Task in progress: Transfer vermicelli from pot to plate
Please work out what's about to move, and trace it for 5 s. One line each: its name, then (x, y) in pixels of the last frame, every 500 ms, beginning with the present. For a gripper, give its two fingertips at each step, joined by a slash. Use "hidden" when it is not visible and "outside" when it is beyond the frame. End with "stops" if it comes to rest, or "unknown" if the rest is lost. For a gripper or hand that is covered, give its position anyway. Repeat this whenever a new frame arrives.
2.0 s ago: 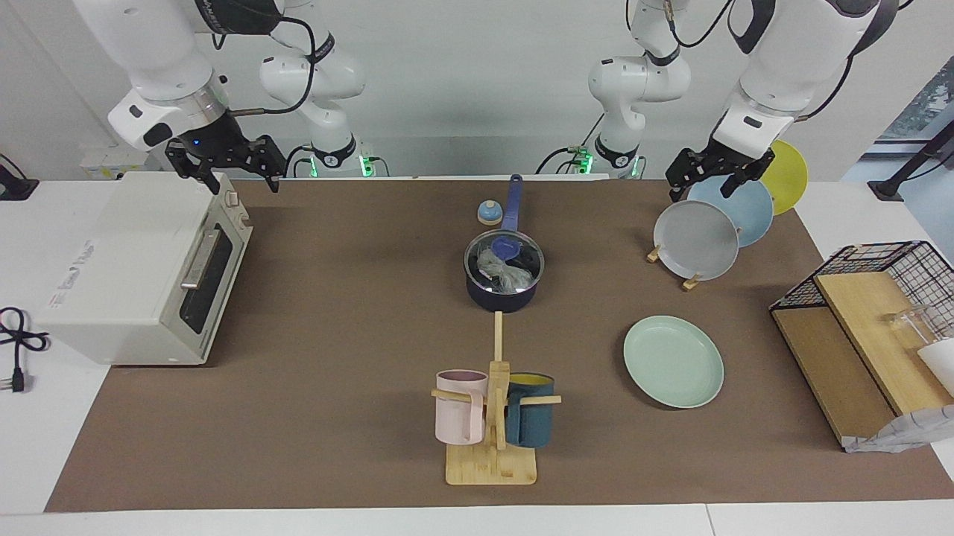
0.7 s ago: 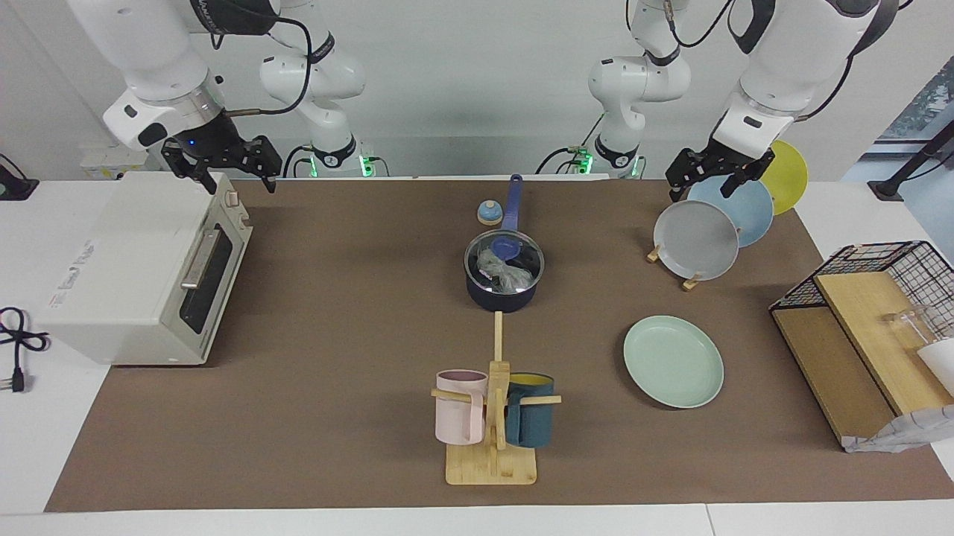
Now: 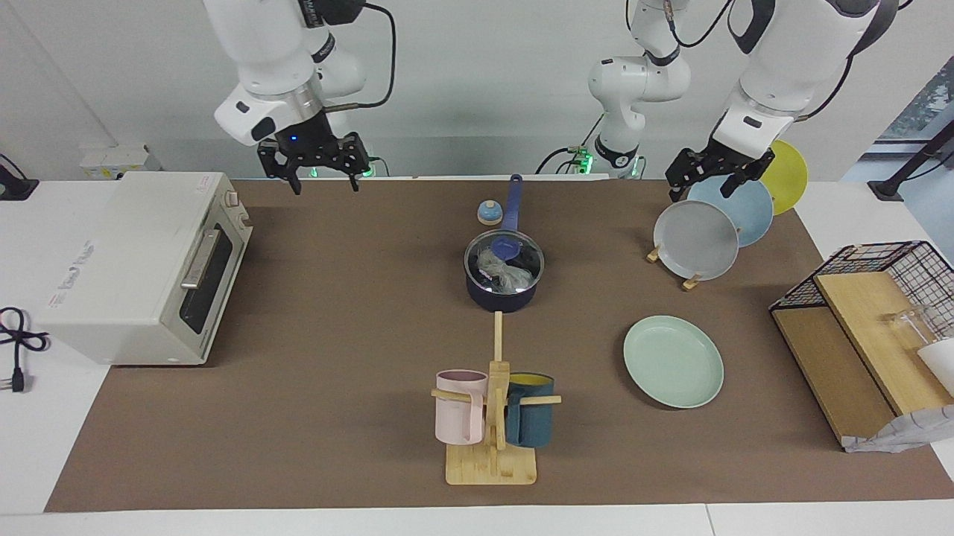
glass lid with blue knob: (504, 262) (504, 262) (504, 262) (504, 262) (504, 262) (504, 262) (504, 262) (505, 263) (497, 262) (422, 276) (347, 298)
robot's left gripper: (677, 199)/(725, 194) (677, 199)/(725, 194) (677, 199)/(725, 194) (677, 199)/(725, 194) (677, 199)/(725, 194) (677, 199)/(725, 194) (677, 199)/(725, 194) (677, 199)/(725, 194) (675, 199)/(722, 194) (669, 199)/(717, 195) (571, 212)/(615, 206)
robot's right gripper: (302, 191)/(355, 188) (420, 208)/(469, 210) (478, 230)/(525, 230) (492, 246)/(534, 246) (484, 252)/(525, 253) (486, 254)/(522, 254) (489, 255)/(519, 255) (491, 255)/(519, 255) (485, 250)/(514, 250) (407, 265)/(440, 262) (306, 291)/(341, 283)

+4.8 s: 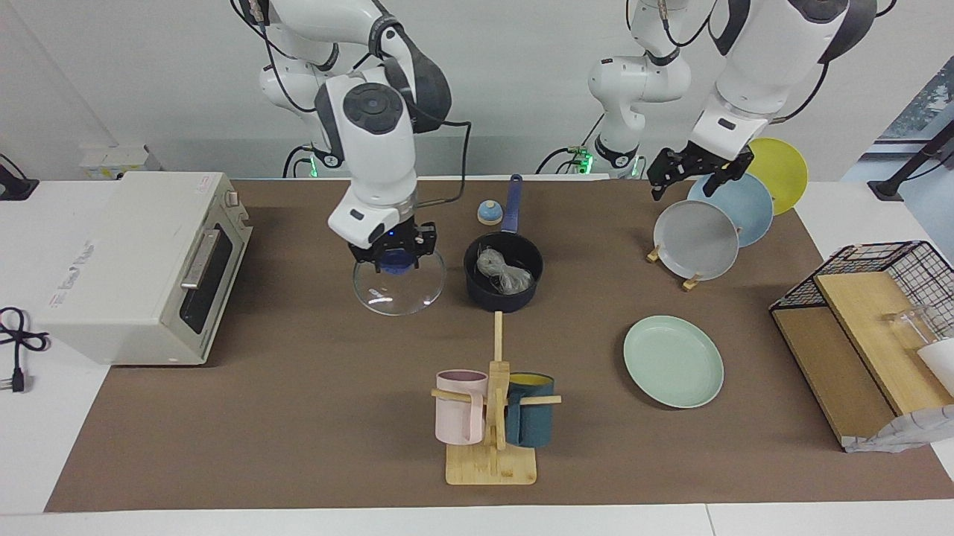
glass lid with blue knob: (398, 280) (300, 316) (301, 318) (303, 322) (307, 326) stops
white vermicelli bundle: (504, 271) (504, 271) (504, 271) (504, 272) (506, 275) (509, 274) (511, 271) (581, 294) (652, 317) (678, 341) (674, 356)
robot's left gripper: (638, 202)/(685, 196) (506, 224)/(547, 220) (482, 257)/(520, 251) (479, 270)/(517, 266) (480, 274)/(514, 271) (491, 276)/(504, 276) (506, 255)/(517, 254) (582, 237)/(594, 236) (665, 287)/(676, 287) (674, 335)/(685, 335) (666, 350)/(677, 350)
robot's right gripper: (353, 277)/(387, 272) (279, 311)/(313, 301) (284, 317)/(315, 308) (285, 319)/(316, 310) (290, 324)/(319, 316) (291, 326)/(321, 317) (277, 321)/(320, 308) (243, 265)/(294, 255) (224, 212)/(280, 206) (222, 203)/(276, 202) (215, 200)/(270, 199)

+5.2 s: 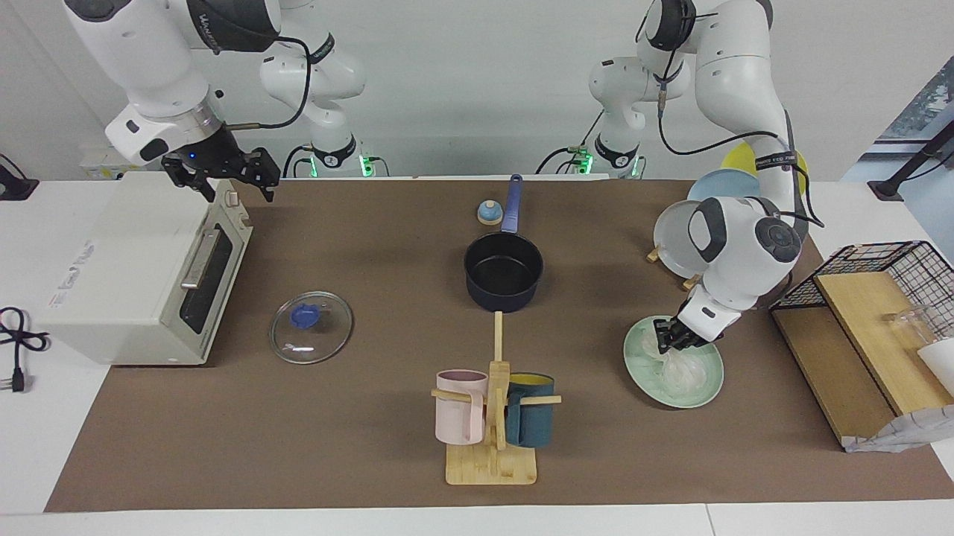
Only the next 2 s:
robot's left gripper: (665, 353)/(675, 354) (663, 341)/(702, 342) (688, 270)/(734, 267) (684, 217)/(731, 214) (674, 207)/(722, 205)

